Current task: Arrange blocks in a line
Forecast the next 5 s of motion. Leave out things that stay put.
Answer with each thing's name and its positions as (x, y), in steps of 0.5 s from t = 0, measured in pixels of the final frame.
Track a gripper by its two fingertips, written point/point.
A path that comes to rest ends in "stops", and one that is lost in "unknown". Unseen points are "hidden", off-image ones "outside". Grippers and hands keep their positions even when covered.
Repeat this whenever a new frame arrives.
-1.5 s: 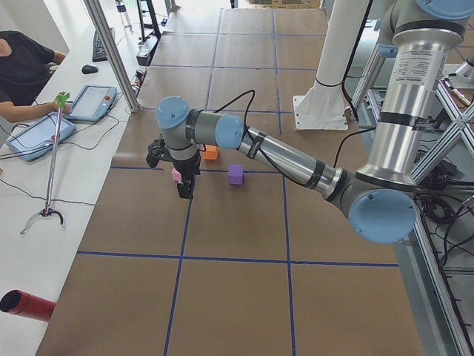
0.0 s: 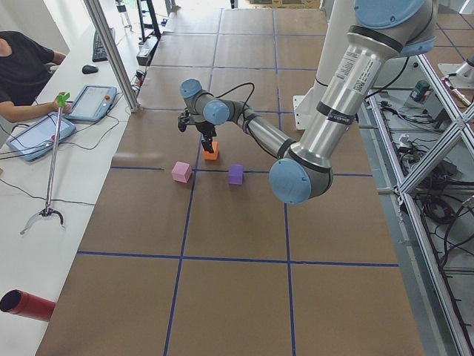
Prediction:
orange block: (210, 150) (210, 150) (211, 150) (211, 150) (210, 149) (206, 143) (203, 142) (203, 153) (204, 160) (205, 167) (205, 174)
black robot gripper: (210, 153)/(212, 148) (207, 153)/(209, 148) (207, 153)/(210, 148) (208, 153)/(210, 148) (208, 153)/(210, 147) (204, 147)/(206, 142) (201, 146)/(203, 141) (200, 156)/(203, 151) (200, 163)/(203, 159) (200, 171)/(203, 167) (201, 178)/(204, 173)

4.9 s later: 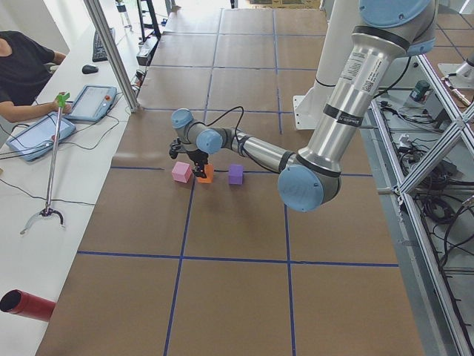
black robot gripper: (201, 177)/(204, 173) (201, 179)/(204, 174) (200, 181)/(203, 177) (187, 190)/(191, 186) (175, 200)/(179, 196) (174, 217)/(177, 213) (191, 249)/(195, 245) (208, 281)/(213, 276) (212, 284)/(216, 279) (210, 273)/(213, 269) (210, 274)/(213, 269)

